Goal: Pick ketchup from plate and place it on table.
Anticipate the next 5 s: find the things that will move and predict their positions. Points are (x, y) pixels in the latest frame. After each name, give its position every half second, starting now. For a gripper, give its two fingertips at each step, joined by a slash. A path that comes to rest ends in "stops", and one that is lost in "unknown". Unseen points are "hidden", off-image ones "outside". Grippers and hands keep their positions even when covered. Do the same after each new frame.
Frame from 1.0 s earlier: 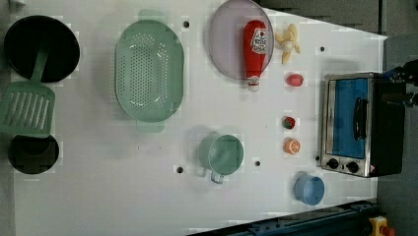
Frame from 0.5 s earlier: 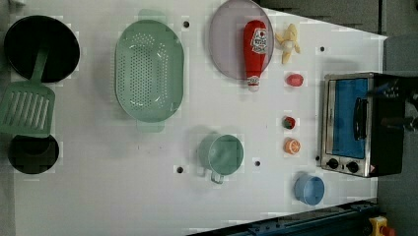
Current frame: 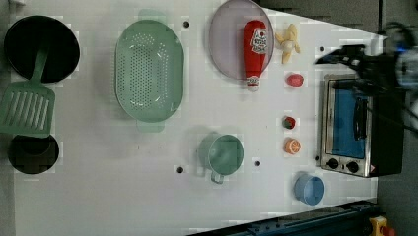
red ketchup bottle: (255, 51) (255, 51) (255, 51) (255, 51) (256, 51) (258, 51) (275, 56) (317, 66) (317, 99) (299, 123) (281, 127)
black robot gripper: (315, 63)/(335, 85) (274, 60)/(294, 72) (253, 53)/(272, 62) (251, 49)/(269, 56) (250, 47)/(263, 51) (249, 46)/(260, 50) (264, 49)/(275, 51) (305, 57)/(316, 61) (305, 91)/(316, 94) (289, 115)/(300, 117) (278, 117)/(296, 125)

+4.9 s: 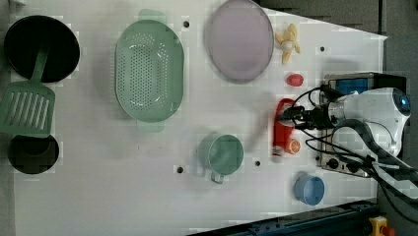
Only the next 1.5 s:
red ketchup bottle: (283, 125) (275, 131) stops
black robot gripper: (276, 119)/(293, 126) (287, 112)/(305, 124) (329, 101)/(346, 123) (383, 86)/(397, 115)

